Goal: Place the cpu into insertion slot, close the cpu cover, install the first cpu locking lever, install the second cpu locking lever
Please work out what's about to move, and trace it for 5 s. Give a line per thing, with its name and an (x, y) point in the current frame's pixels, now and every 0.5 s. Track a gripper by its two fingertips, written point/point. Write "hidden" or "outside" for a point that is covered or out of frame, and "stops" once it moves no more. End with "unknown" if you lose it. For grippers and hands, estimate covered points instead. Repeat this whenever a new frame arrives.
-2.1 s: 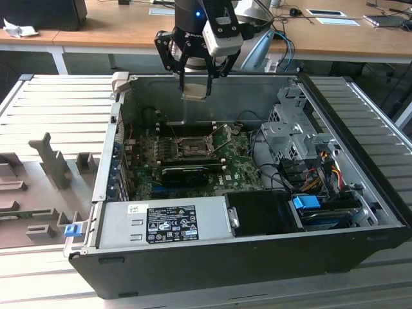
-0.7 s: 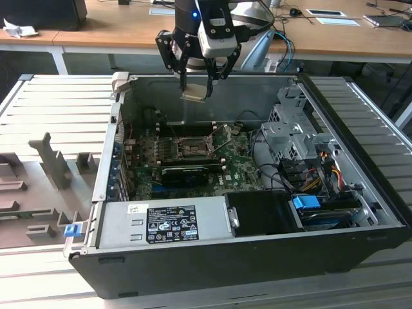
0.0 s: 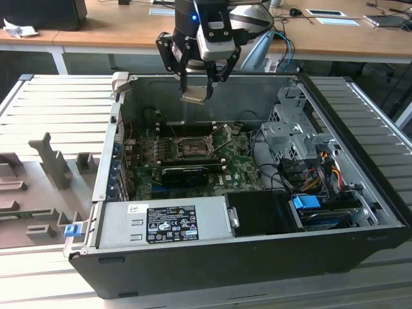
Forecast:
gripper: (210, 99)/(188, 94) (210, 100)/(189, 94) (210, 101)/(190, 94) (211, 101)/(190, 94) (211, 102)/(191, 94) (211, 102)/(192, 94) (211, 103)/(192, 94) (211, 103)/(192, 95) (211, 104)/(193, 95) (211, 106)/(194, 96) (210, 108)/(195, 97)

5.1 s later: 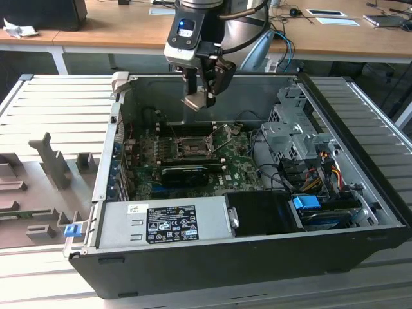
silver CPU chip: (198, 99) (198, 100) (198, 102) (198, 104) (198, 106) (199, 106) (199, 107) stops
gripper: (210, 108)/(196, 98) (210, 110)/(196, 98) (210, 111)/(197, 100) (209, 113)/(198, 101) (209, 114)/(199, 102) (208, 116)/(200, 103) (208, 117)/(201, 104) (207, 118)/(202, 104) stops

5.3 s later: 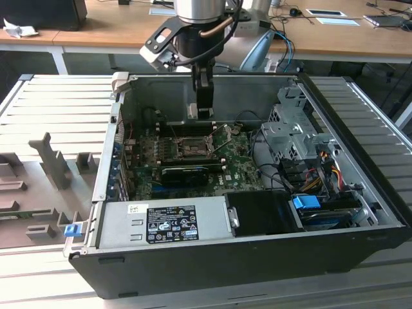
silver CPU chip: (200, 111) (200, 111) (200, 113) (200, 115) (200, 118) (200, 121) (200, 123) (199, 125) (199, 127) (199, 129) (199, 131)
gripper: (206, 121)/(204, 107) (205, 122)/(204, 108) (205, 122)/(204, 108) (205, 125)/(204, 111) (205, 128)/(204, 114) (205, 131)/(203, 117) (204, 133)/(203, 119) (204, 135)/(203, 121) (204, 136)/(203, 122) (204, 138)/(203, 124) (203, 140)/(202, 126)

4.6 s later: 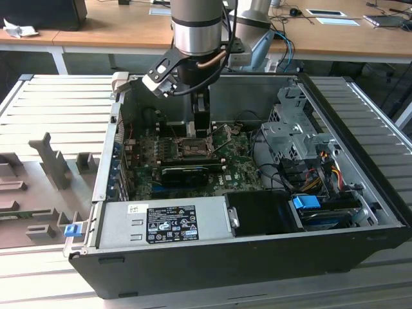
silver CPU chip: (199, 129) (198, 131) (198, 132) (198, 133) (197, 134) (197, 135) (195, 135) (192, 136) stops
gripper: (203, 138)/(202, 125) (203, 140)/(202, 126) (202, 141)/(201, 127) (202, 143)/(201, 129) (202, 143)/(201, 130) (202, 144)/(201, 130) (199, 144)/(198, 131) (196, 145)/(196, 132) stops

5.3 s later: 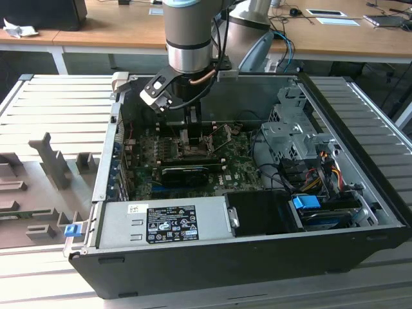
silver CPU chip: (192, 138) (192, 139) (193, 141) (193, 143) (194, 145) stops
gripper: (196, 145)/(195, 133) (196, 147)/(194, 134) (196, 149)/(195, 136) (197, 150)/(196, 137) (198, 154)/(197, 141) (199, 155)/(197, 142) (199, 155)/(197, 142) (199, 155)/(197, 140) (199, 151)/(198, 141) (198, 145)/(198, 145) (198, 143)/(198, 142)

